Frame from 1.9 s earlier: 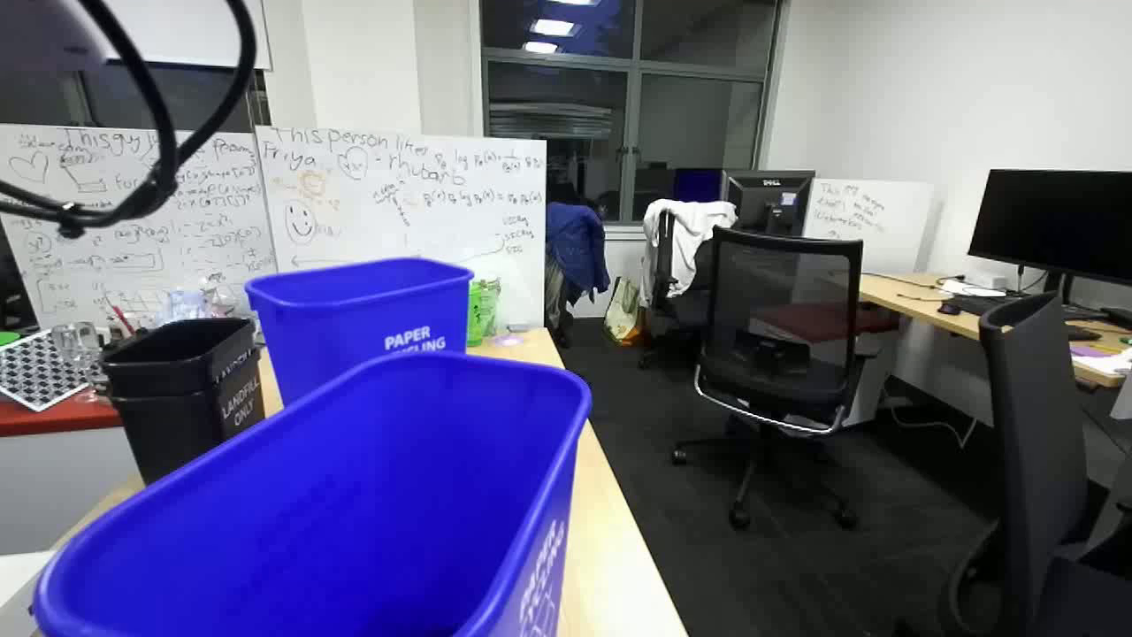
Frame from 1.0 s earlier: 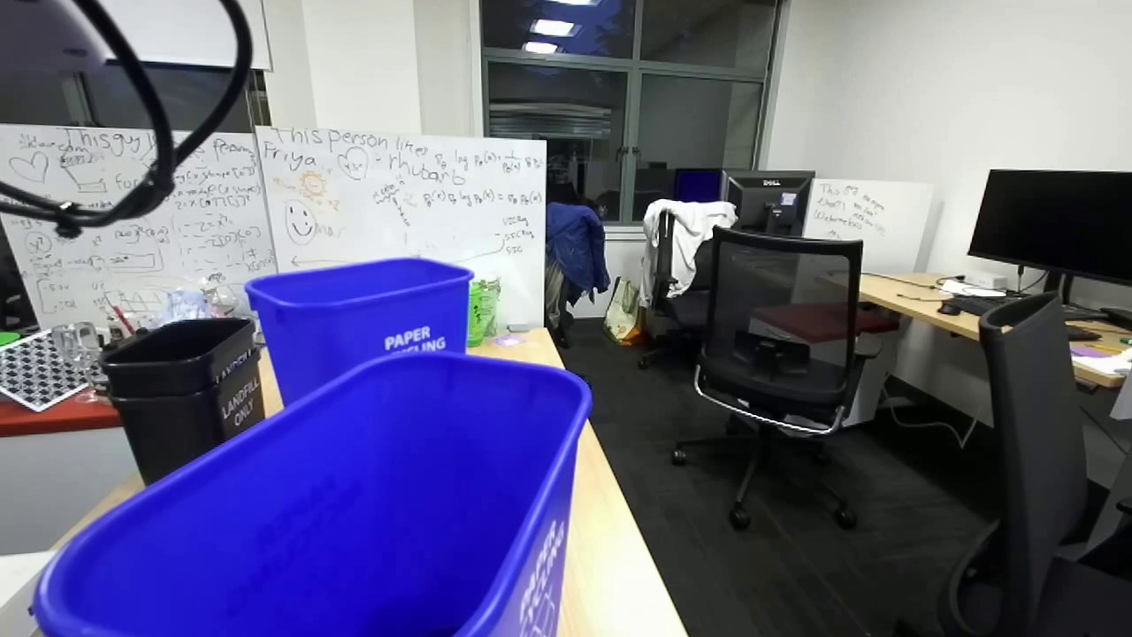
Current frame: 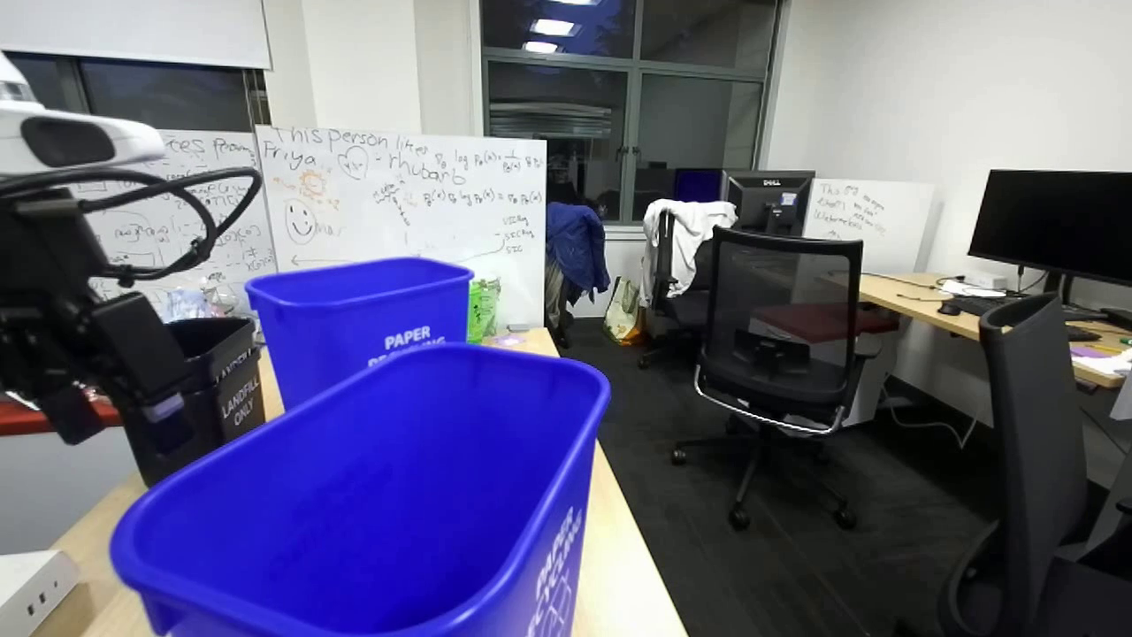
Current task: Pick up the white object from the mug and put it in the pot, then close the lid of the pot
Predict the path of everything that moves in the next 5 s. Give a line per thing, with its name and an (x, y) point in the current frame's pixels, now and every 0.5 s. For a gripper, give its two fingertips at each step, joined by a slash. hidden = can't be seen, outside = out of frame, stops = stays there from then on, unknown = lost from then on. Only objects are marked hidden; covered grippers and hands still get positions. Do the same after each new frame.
black robot gripper: (177, 444)/(81, 437) (151, 435)/(66, 412) (139, 460)/(53, 429) (138, 516)/(49, 484) (170, 554)/(105, 520) (218, 550)/(166, 521) (232, 544)/(185, 517) (236, 550)/(192, 523) (232, 564)/(197, 540) (227, 575)/(207, 560) (219, 580)/(209, 572)

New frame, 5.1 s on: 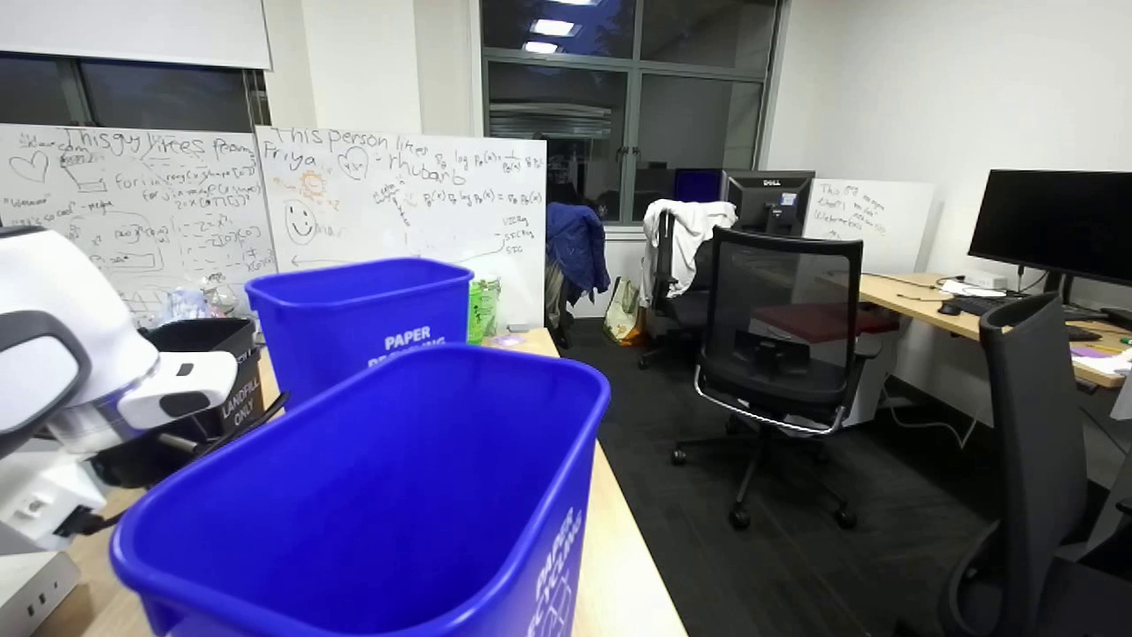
grey mug: hidden hidden (138, 610) (128, 614) (112, 620) (113, 621) (143, 618) stops
black robot gripper: (218, 580)/(209, 573) (209, 589)/(200, 582) (164, 603)/(155, 596) (135, 609)/(125, 603) (117, 610)/(107, 605) (120, 610)/(109, 605) (170, 612)/(147, 599) (200, 576)/(161, 555) (245, 549)/(197, 528) (249, 570)/(196, 546) (230, 599)/(173, 569)

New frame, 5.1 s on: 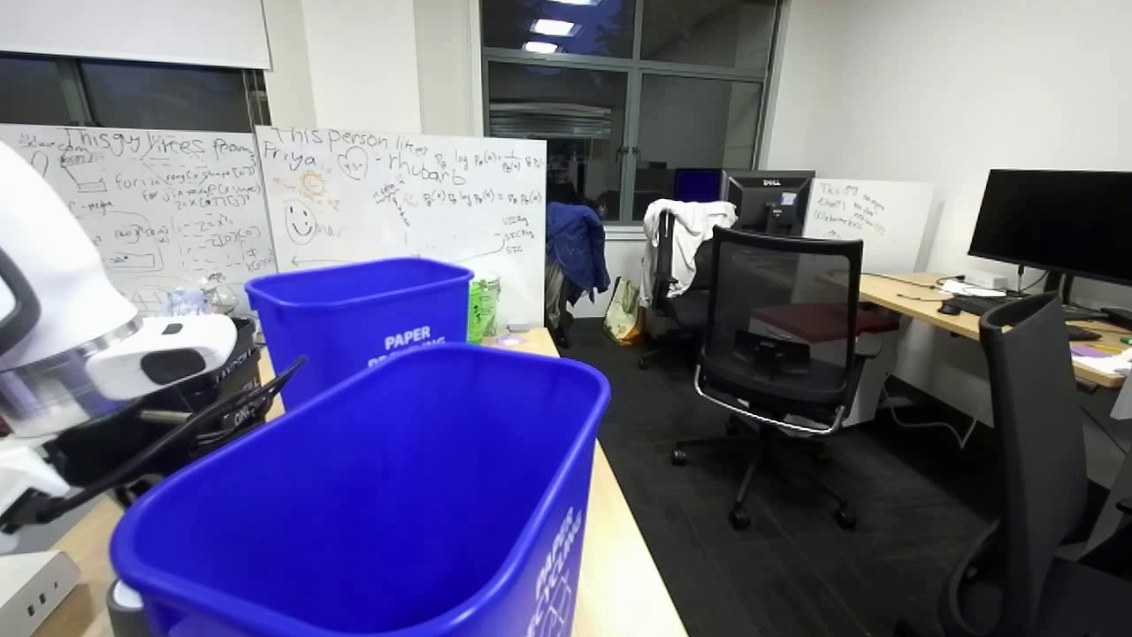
black robot gripper: (226, 602)/(170, 572) (214, 603)/(155, 571) (159, 536)/(92, 506) (79, 524)/(5, 501) (75, 525)/(1, 502) (30, 567)/(0, 542) outside outside outside outside outside

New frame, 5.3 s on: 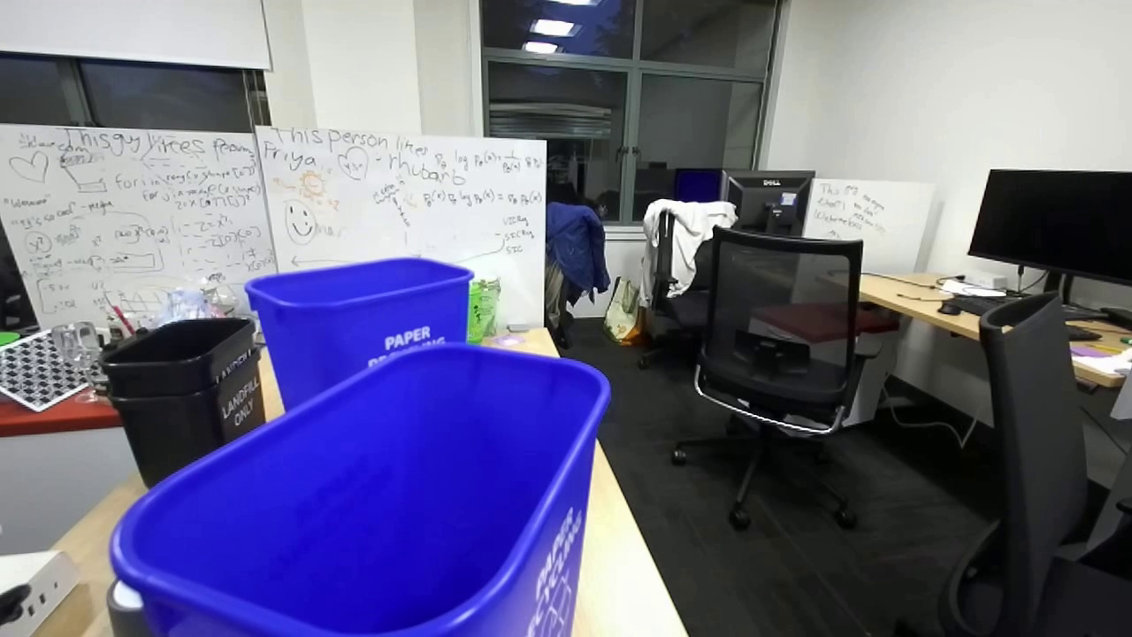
glass pot lid: hidden hidden hidden hidden hidden hidden hidden hidden (74, 623) (92, 592) (106, 566)
black robot gripper: outside outside outside outside outside outside outside outside (71, 625)/(49, 612) (100, 571)/(80, 561) (136, 529)/(117, 520)

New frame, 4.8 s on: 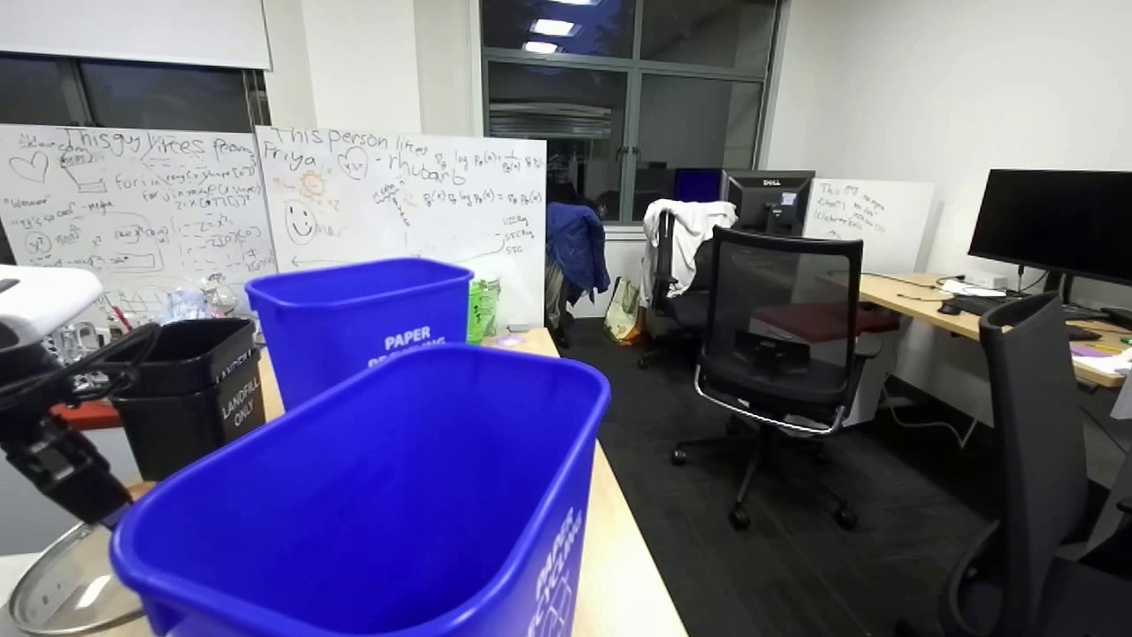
blue recycling bin: (368, 510) (368, 510) (368, 510) (368, 510) (368, 510) (368, 510) (368, 510) (375, 511) (387, 513) (399, 515) (400, 515)
black robot gripper: (124, 527)/(104, 518) (155, 532)/(136, 522) (186, 536)/(168, 526) (201, 564)/(183, 553) (206, 589)/(189, 578) (212, 597)/(194, 587) (212, 598)/(195, 587) (229, 583)/(212, 573) (258, 559)/(241, 549) (252, 581)/(234, 570) (247, 591)/(229, 581)

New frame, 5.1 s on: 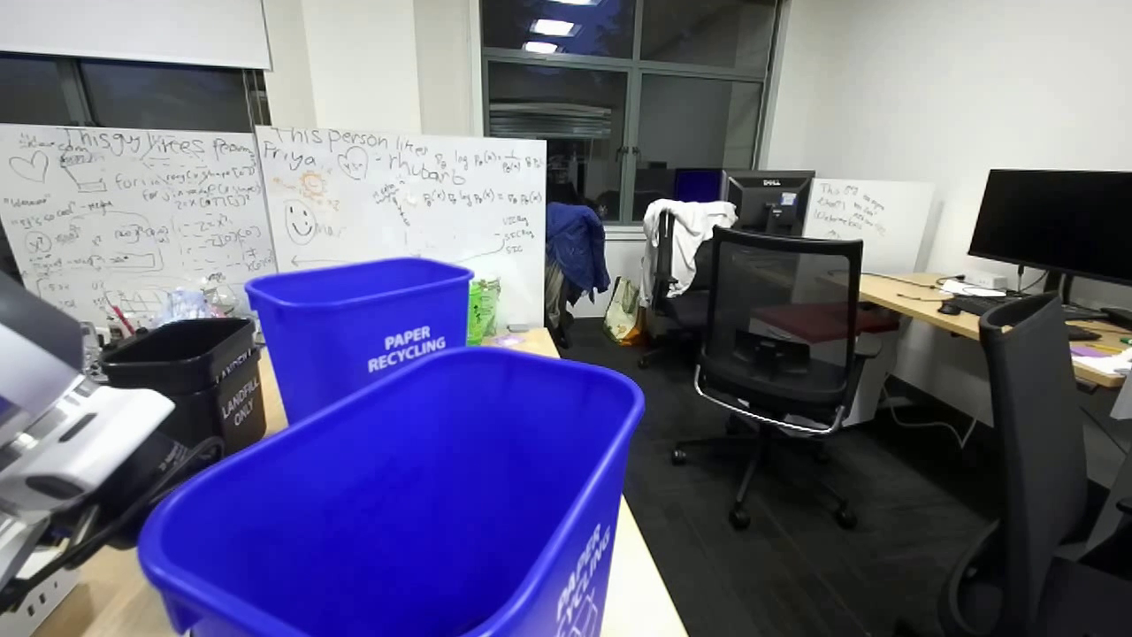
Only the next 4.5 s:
black robot gripper: (246, 593)/(228, 582) (251, 591)/(233, 580) (247, 598)/(215, 593) (242, 606)/(195, 606) (239, 616)/(172, 619) (239, 619)/(158, 624) (242, 619)/(162, 625) (257, 605)/(182, 607) (275, 586)/(205, 586) (282, 558)/(217, 556)

